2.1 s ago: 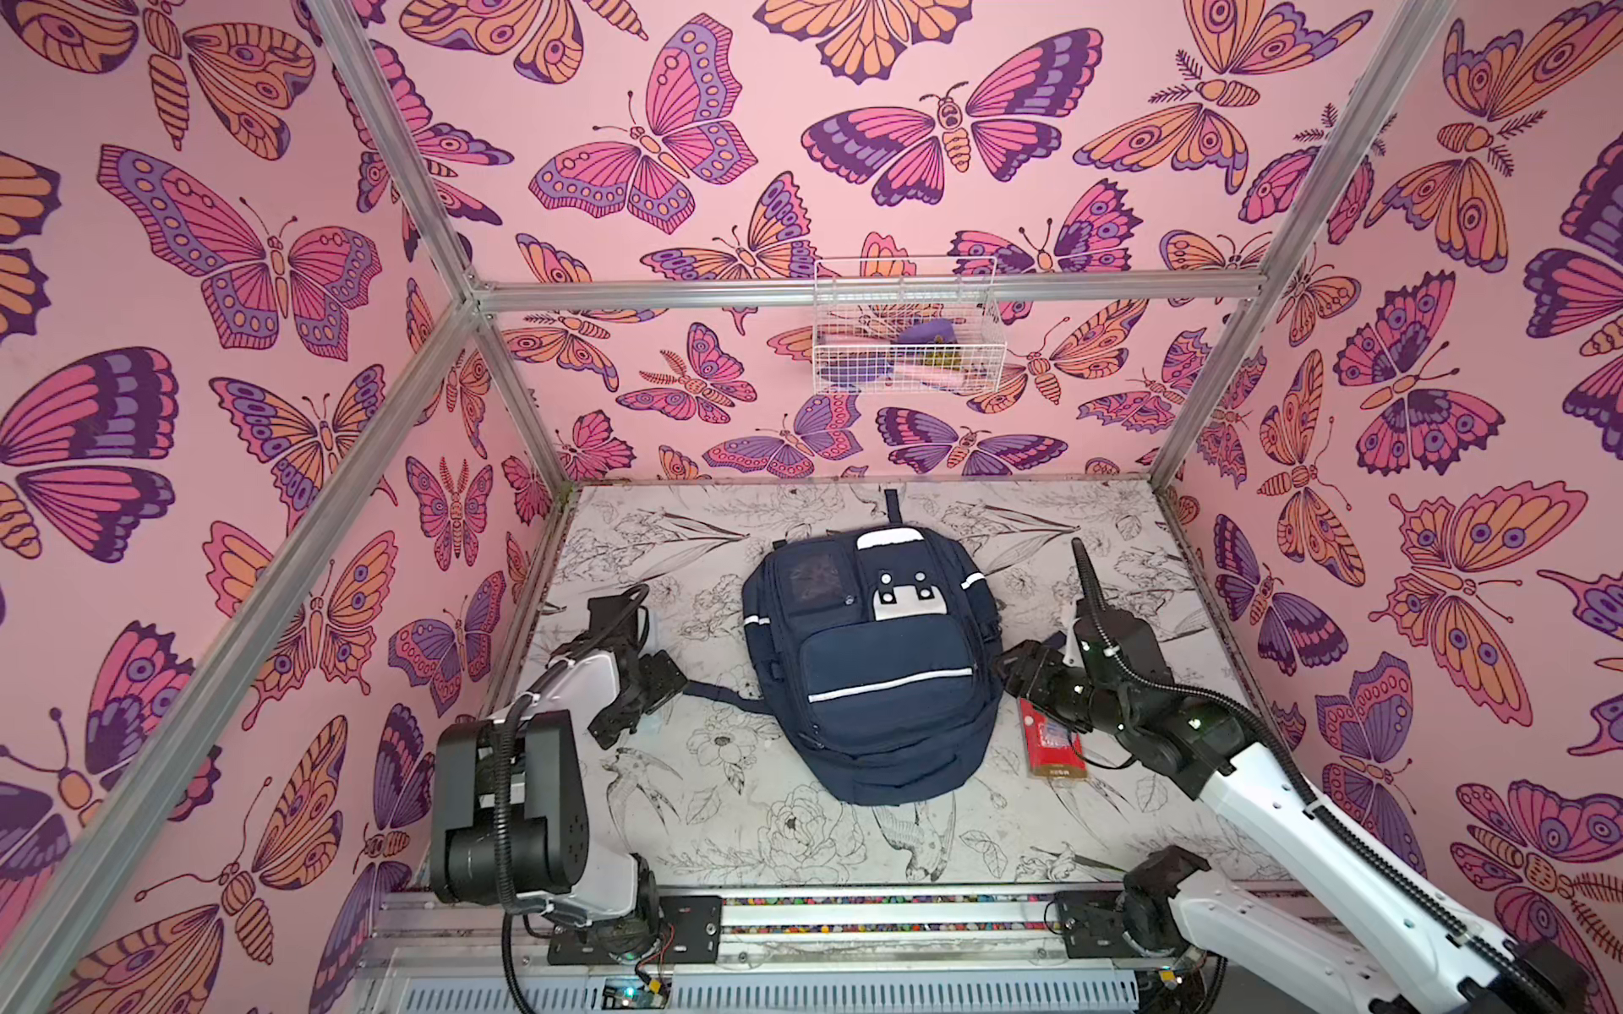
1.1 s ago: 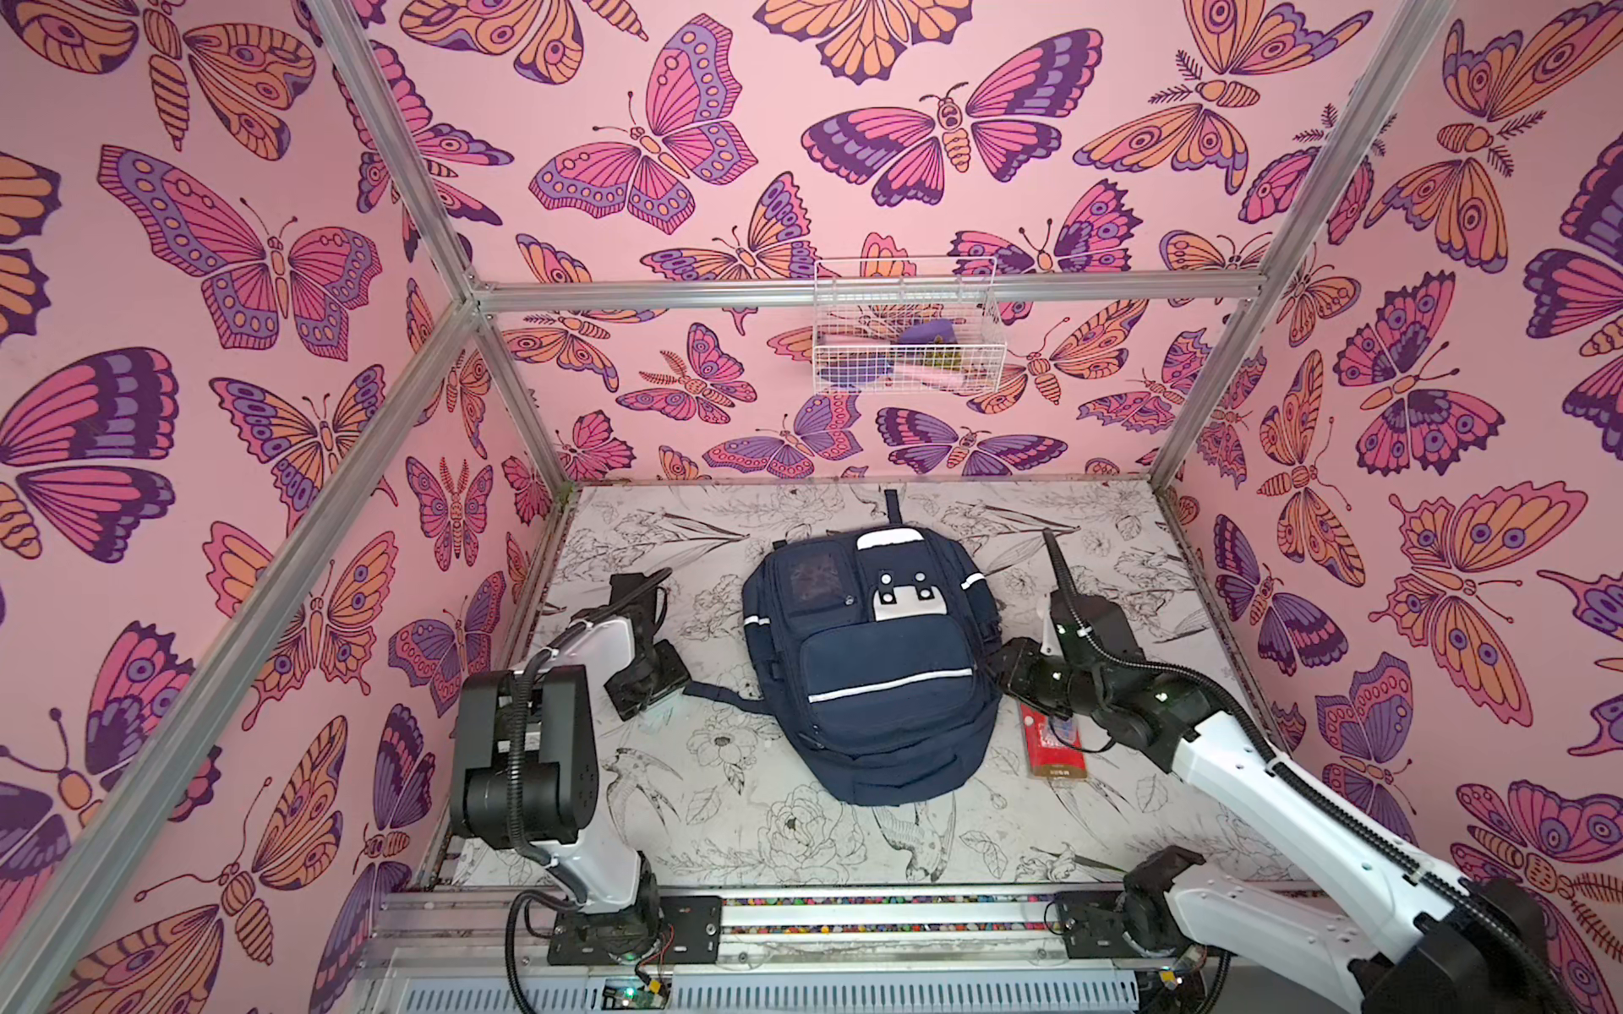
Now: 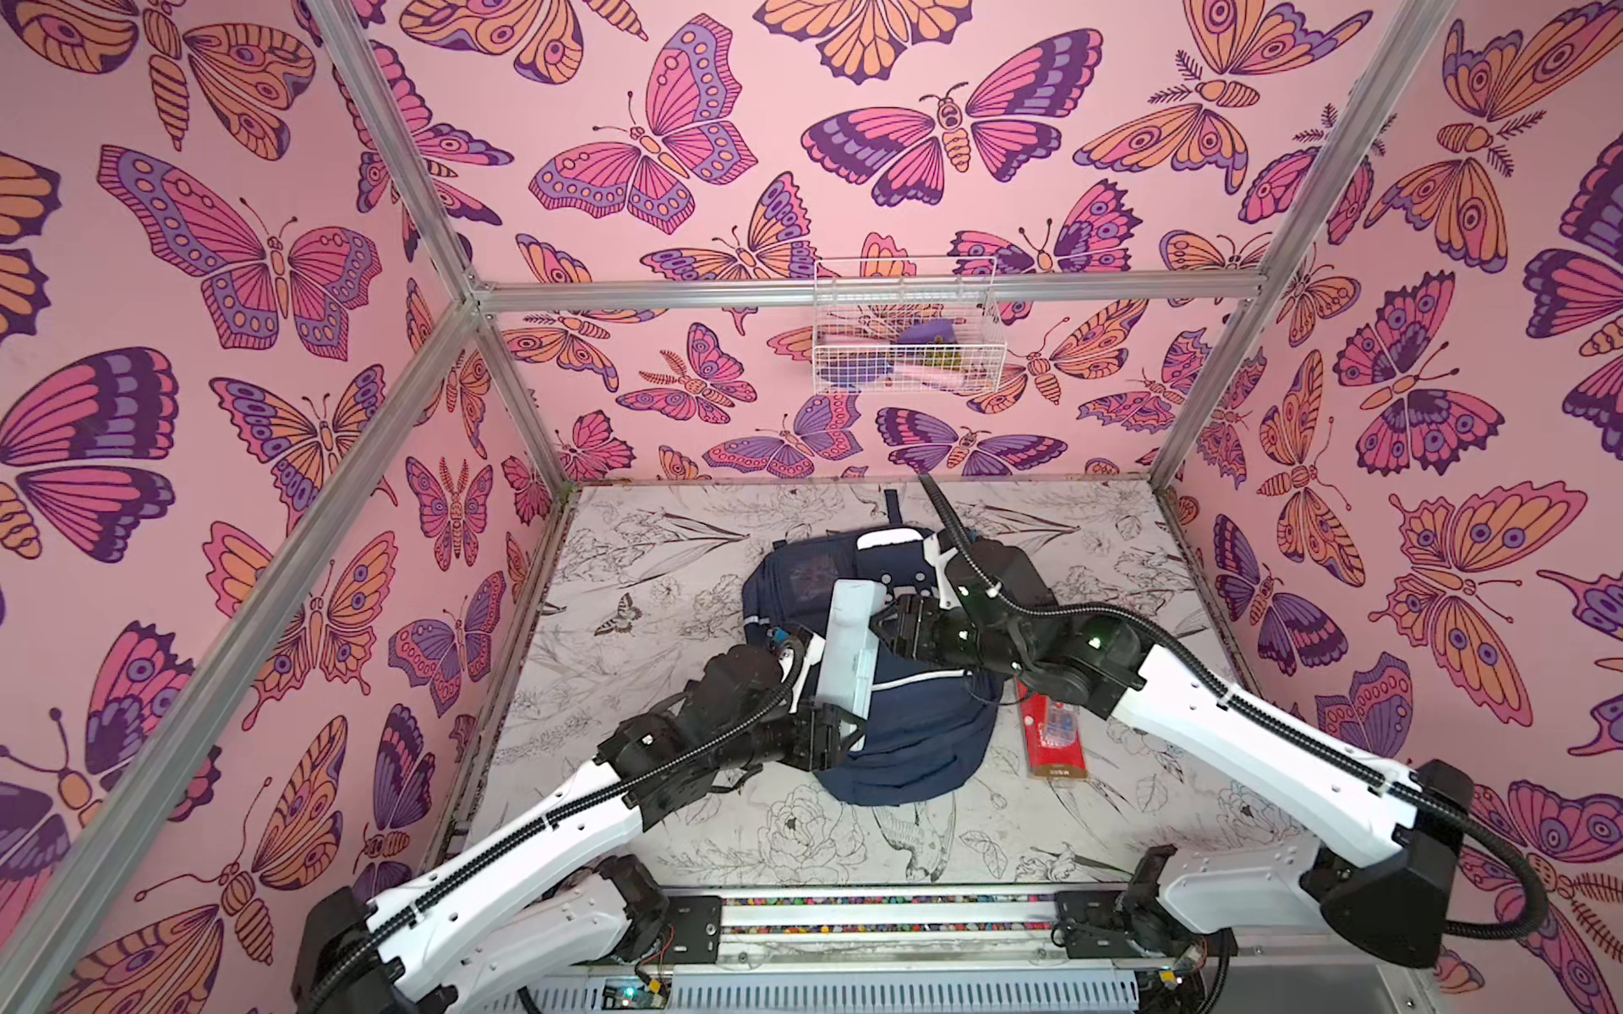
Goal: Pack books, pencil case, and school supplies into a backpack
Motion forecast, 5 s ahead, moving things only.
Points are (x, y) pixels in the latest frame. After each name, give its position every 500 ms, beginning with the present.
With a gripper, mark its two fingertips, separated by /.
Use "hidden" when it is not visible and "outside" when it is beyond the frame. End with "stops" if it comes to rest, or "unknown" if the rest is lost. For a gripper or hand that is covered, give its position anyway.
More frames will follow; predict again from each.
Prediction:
light blue pencil case: (849, 649) (860, 657) (871, 660) (928, 665) (1017, 666) (1037, 684) (1035, 692) (977, 680) (928, 692) (928, 690) hidden
robot's left gripper: (826, 717)/(863, 725) (833, 721)/(872, 735) (835, 721)/(874, 735) (827, 679)/(888, 710) (860, 685)/(907, 722) (870, 696)/(903, 728) (887, 686)/(889, 688) (892, 645)/(894, 646) (886, 641)/(888, 642) (887, 636)/(889, 636) (826, 656)/(866, 654)
robot's right gripper: (871, 623)/(906, 630) (867, 622)/(895, 627) (875, 626)/(890, 630) (944, 619)/(958, 626) (1071, 644)/(1083, 656) (1072, 654)/(1084, 666) (1070, 660)/(1082, 672) (1007, 645)/(1015, 658) (927, 625)/(938, 642) (959, 636)/(991, 663) (1022, 692)/(1050, 708)

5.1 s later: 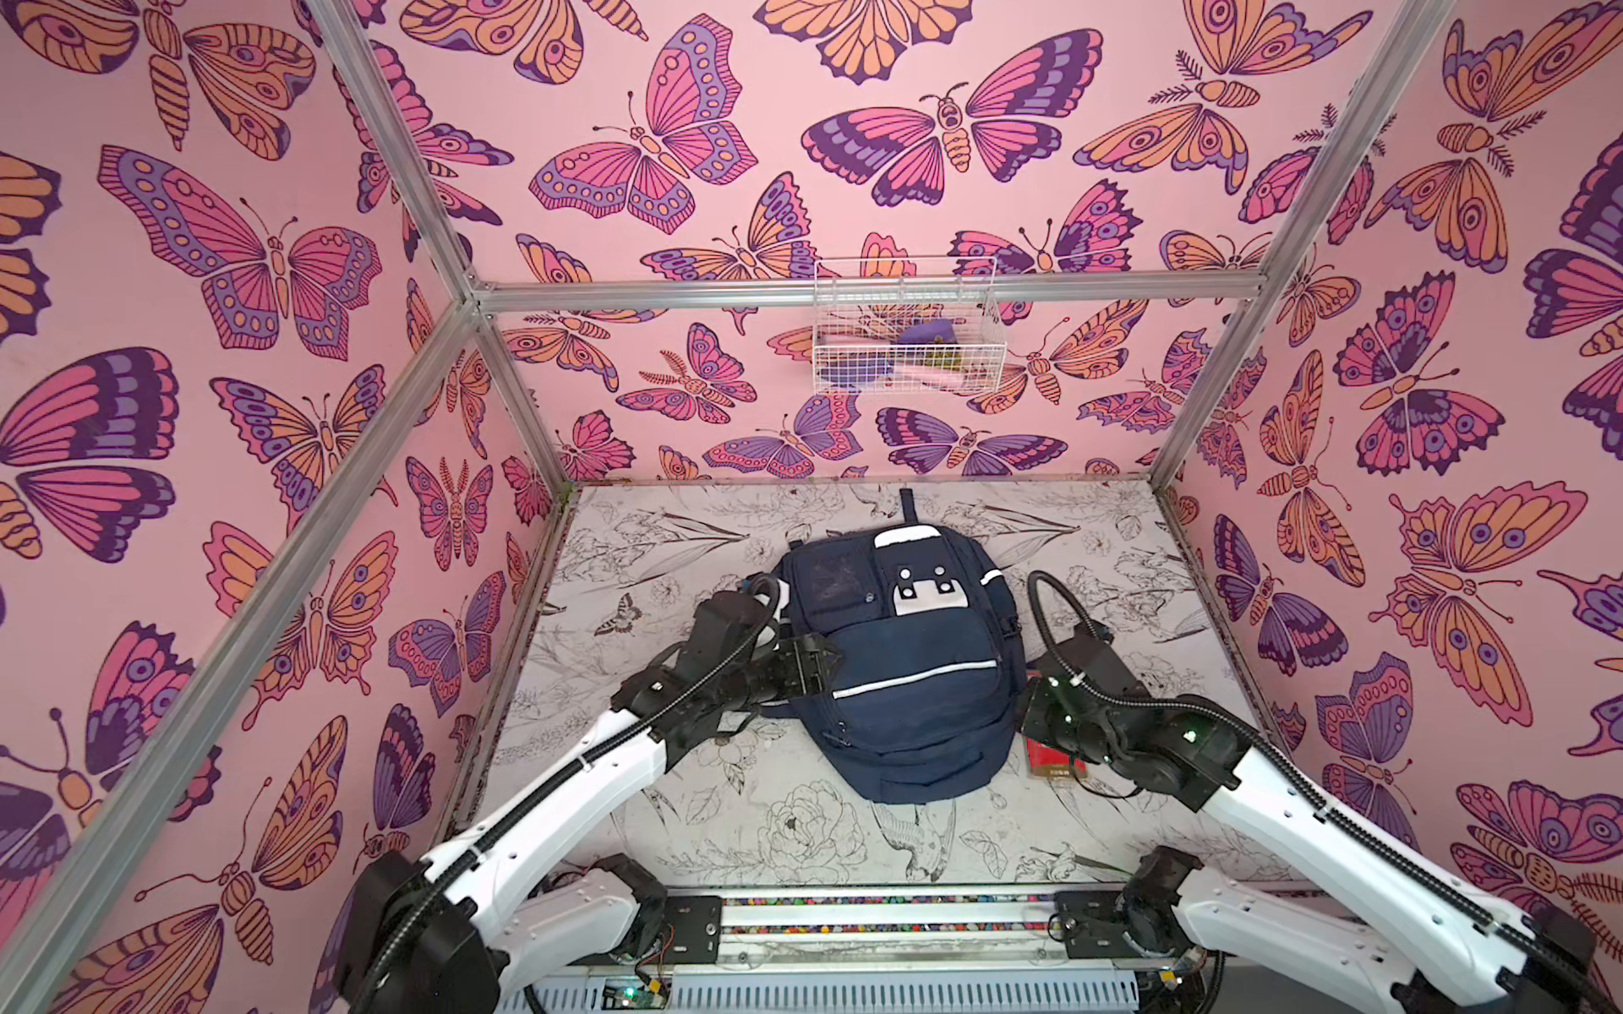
navy blue backpack: (900, 659) (902, 655) (904, 651) (905, 646) (905, 646) (900, 641) (900, 642) (894, 644) (861, 645) (831, 645) (829, 650)
robot's left gripper: (805, 664)/(846, 656) (824, 712)/(852, 693) (864, 683)/(866, 680) (860, 651)/(861, 647) (859, 649)/(861, 646) (858, 652)/(860, 648) (856, 655)/(859, 651) (845, 660)/(848, 657) (799, 659)/(802, 656) (742, 668)/(766, 641) (817, 717)/(843, 684)
robot's right gripper: (1011, 702)/(1036, 713) (932, 724)/(955, 726) (908, 726)/(928, 725) (848, 710)/(873, 710) (850, 696)/(875, 699) (875, 691)/(884, 693) (877, 698)/(880, 699) (887, 719)/(890, 720) (948, 707)/(952, 708) (888, 712)/(892, 711) (854, 719)/(857, 718)

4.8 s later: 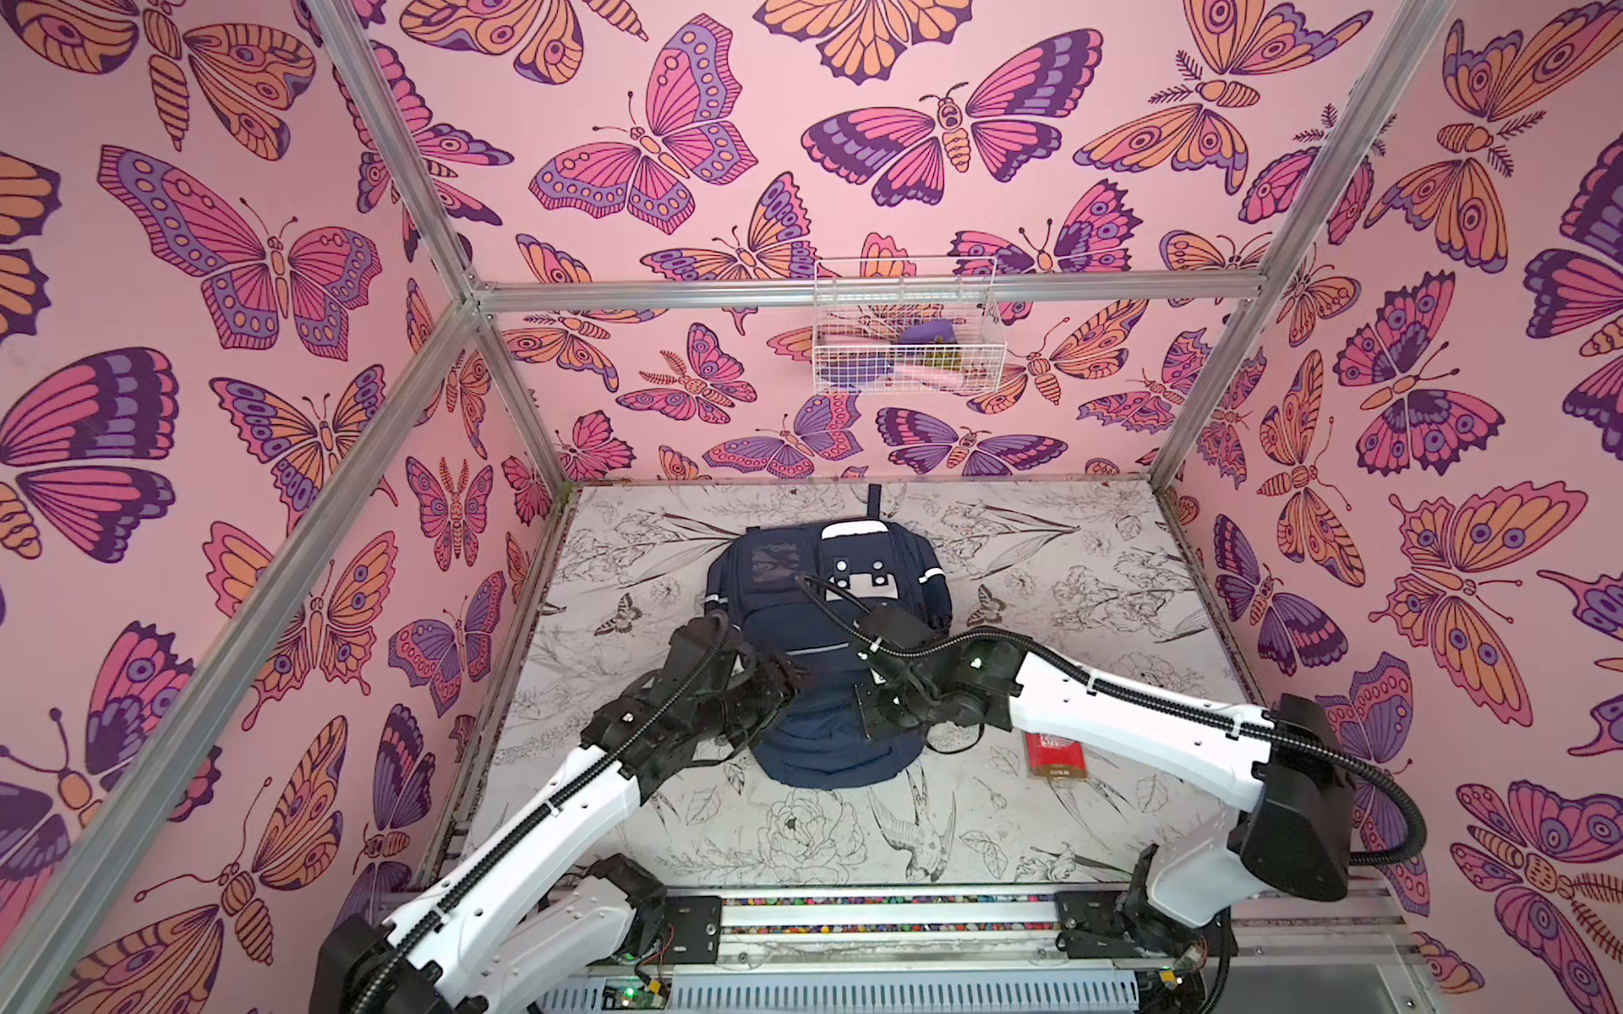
robot's left gripper: (787, 705)/(814, 672) (828, 717)/(848, 689) (837, 731)/(862, 690) (832, 703)/(836, 696) (805, 702)/(807, 699) (801, 711)/(803, 709) (798, 729)/(818, 702) (793, 706)/(831, 657) (799, 703)/(837, 653) (816, 704)/(843, 666) (813, 710)/(832, 683)
robot's right gripper: (859, 716)/(862, 715) (860, 719)/(863, 718) (859, 720)/(862, 719) (859, 723)/(862, 722) (917, 685)/(920, 684) (927, 642)/(930, 641) (922, 635)/(951, 630) (897, 662)/(930, 656) (877, 670)/(904, 671) (887, 684)/(895, 688) (889, 674)/(900, 678)

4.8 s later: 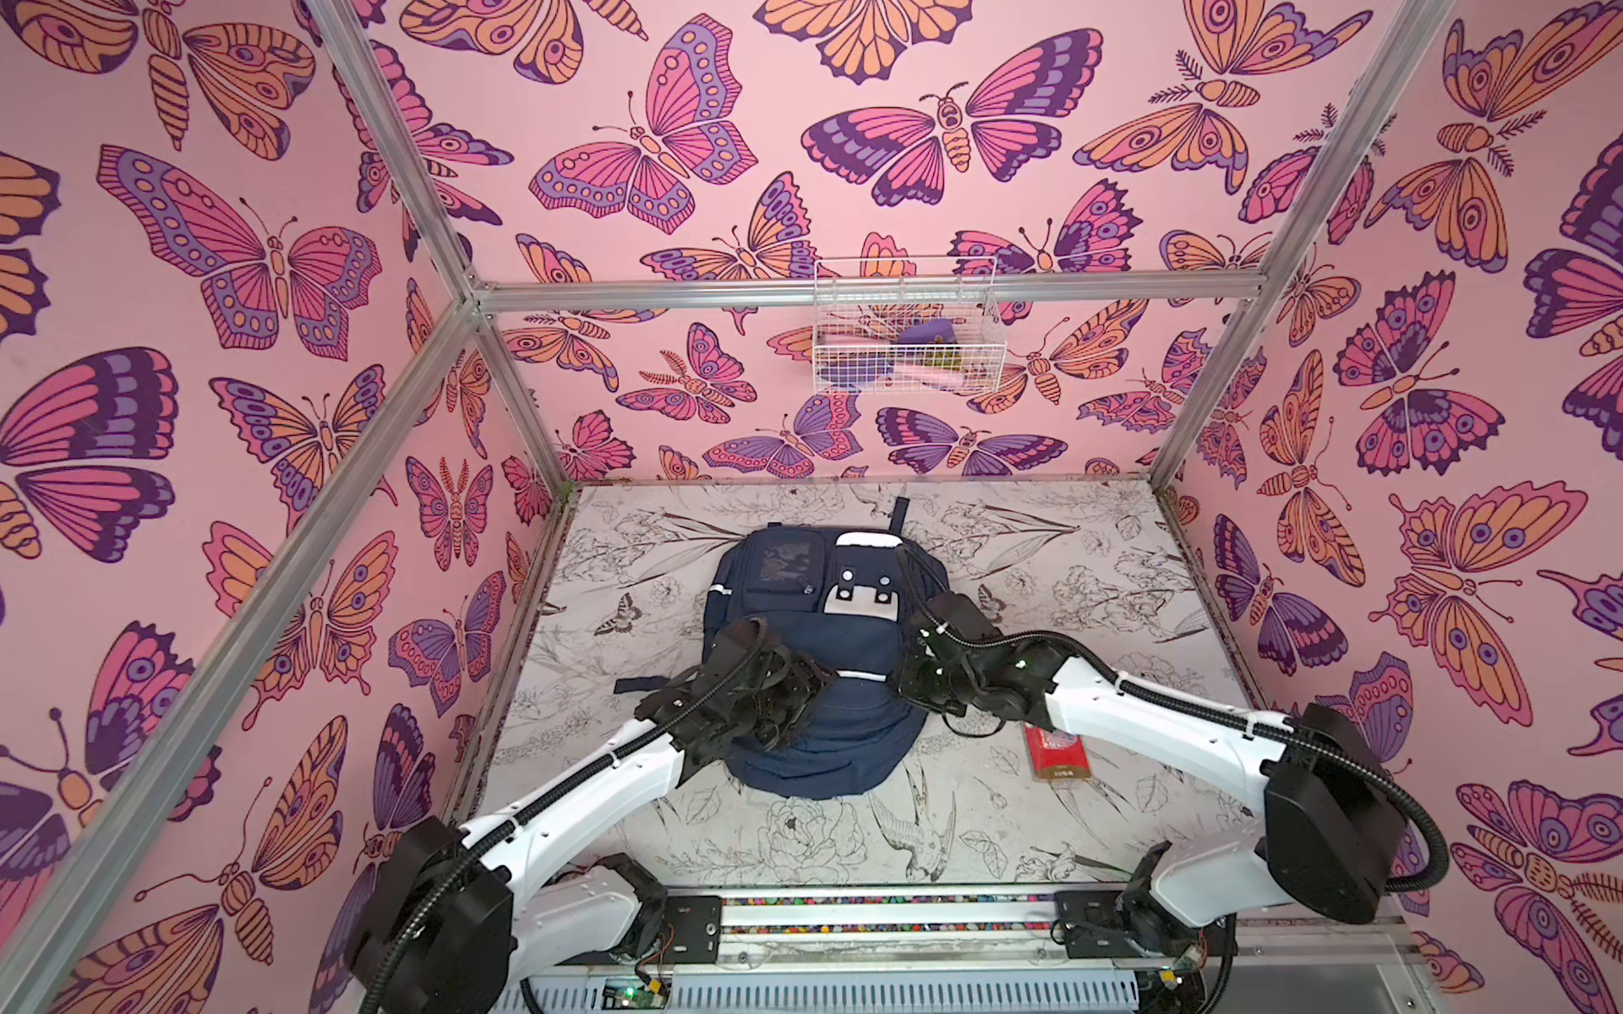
robot's left gripper: (811, 714)/(837, 675) (818, 691)/(819, 689) (816, 671)/(817, 669) (818, 667)/(819, 665) (814, 667)/(815, 665) (811, 669)/(812, 667) (809, 671)/(810, 669) (810, 671)/(811, 670) (821, 691)/(826, 683) (741, 684)/(753, 652) (761, 670)/(762, 668)
robot's right gripper: (886, 680)/(897, 684) (897, 669)/(918, 673) (879, 630)/(910, 637) (869, 643)/(893, 653) (876, 666)/(891, 673) (867, 692)/(883, 695) (851, 715)/(870, 712) (870, 720)/(872, 720) (845, 728)/(848, 727) stops

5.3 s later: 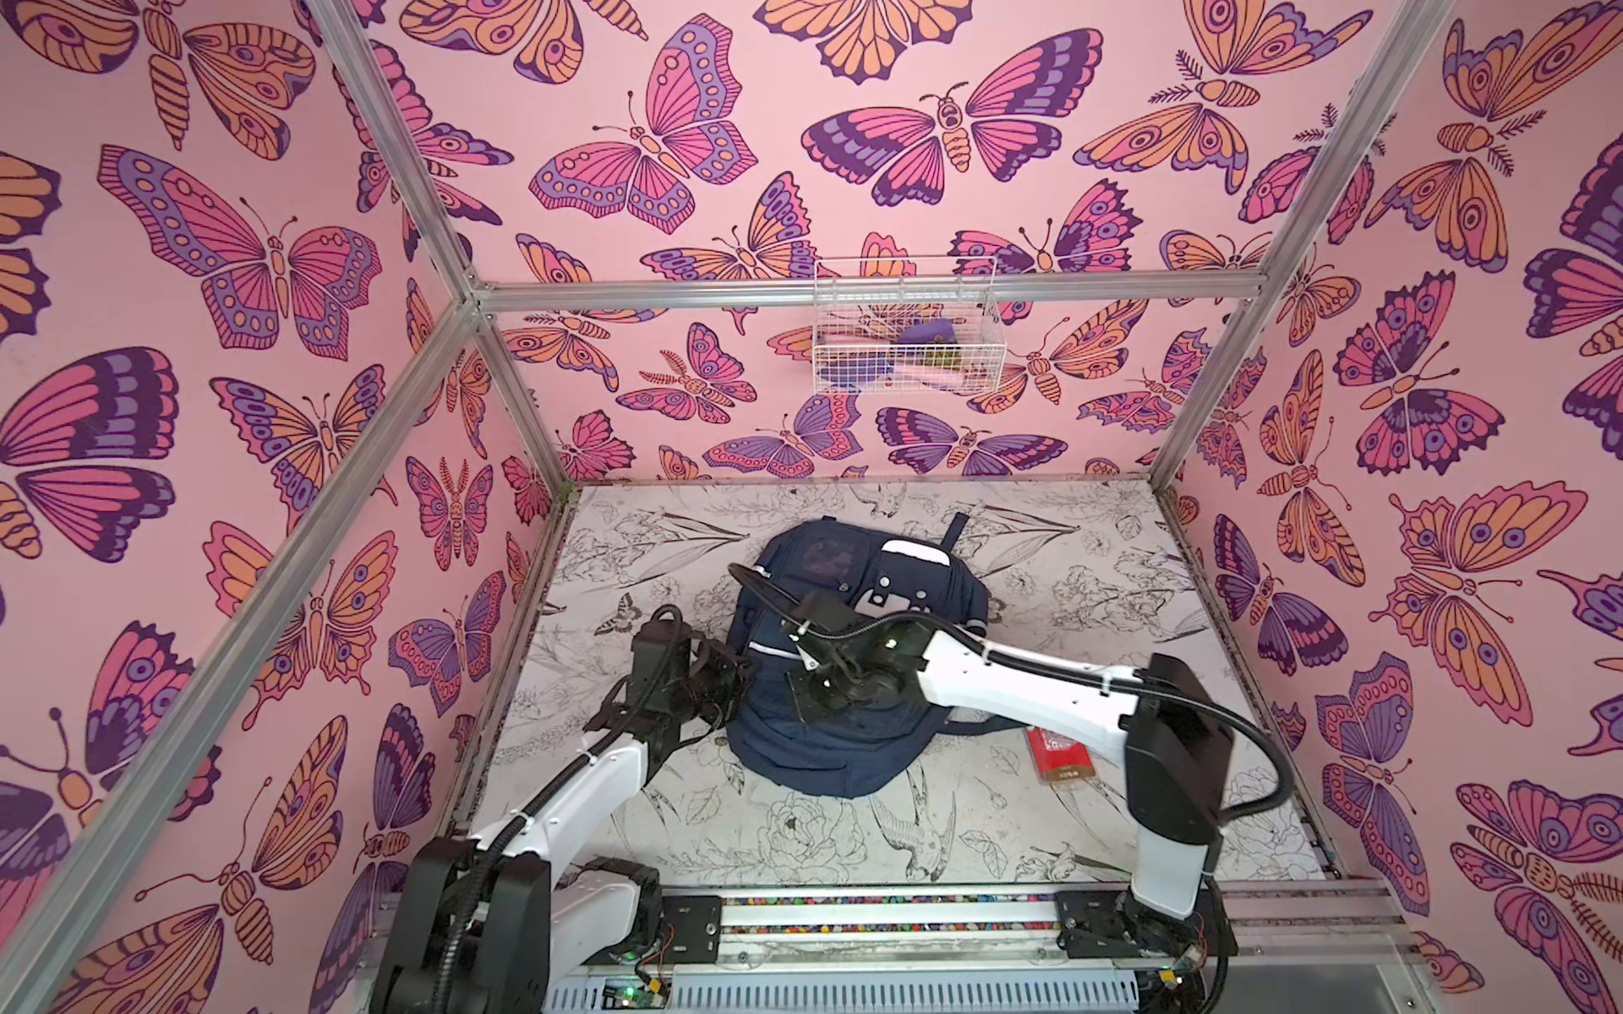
small clear stationery case: (1055, 715) (1055, 715) (1058, 717) (1058, 717) (1058, 717) (1058, 717) (1058, 717) (1058, 717) (1058, 717) (1047, 712) (992, 685)
robot's left gripper: (759, 666)/(760, 664) (772, 686)/(773, 684) (776, 676)/(789, 644) (814, 664)/(815, 660) (814, 652)/(815, 649) (798, 664)/(800, 658) (792, 651)/(818, 632) (835, 666)/(874, 673) (837, 687)/(873, 691) (839, 681)/(878, 681) (879, 671)/(918, 671)
robot's right gripper: (792, 705)/(795, 704) (809, 697)/(812, 697) (869, 694)/(872, 693) (862, 696)/(864, 695) (814, 696)/(817, 695) (801, 707)/(831, 698) (923, 677)/(970, 671) (1056, 677)/(1111, 694) (1039, 689)/(1075, 695) (1050, 671)/(1078, 678) (952, 634)/(978, 643)

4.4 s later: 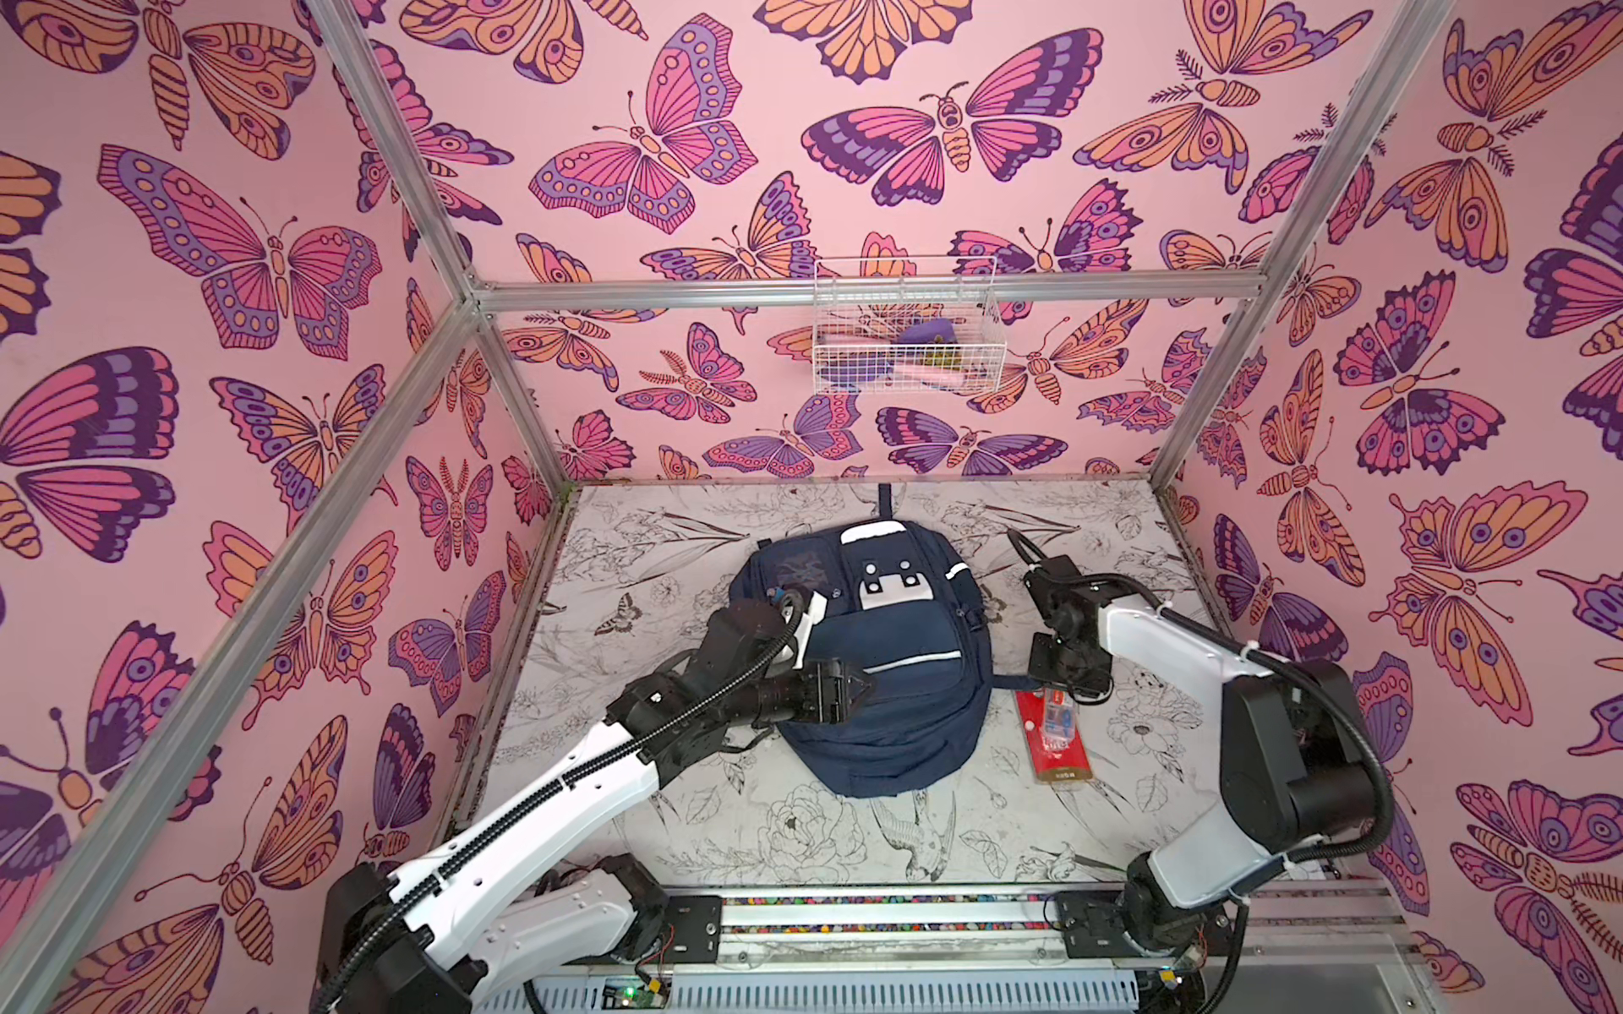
small clear stationery case: (1058, 717) (1003, 690) (949, 663) (905, 641) (890, 624) (896, 645) (901, 652) (912, 658) (928, 666) (948, 677) (984, 705)
robot's left gripper: (837, 684)/(875, 685) (867, 668)/(907, 668) (904, 685)/(930, 687) (906, 679)/(916, 679) (892, 668)/(899, 667) (892, 687)/(894, 684) (896, 696)/(896, 693) (896, 700)/(896, 697) (899, 700)/(898, 695) (852, 621)/(901, 642) (857, 680)/(906, 729)
robot's right gripper: (1046, 683)/(1074, 689) (983, 642)/(1009, 651) (900, 615)/(924, 625) (895, 613)/(919, 624) (893, 609)/(933, 624) (932, 640)/(950, 646) (931, 614)/(940, 622) (935, 607)/(937, 610) (933, 611)/(934, 614) (991, 639)/(997, 644) (1043, 704)/(1051, 712)

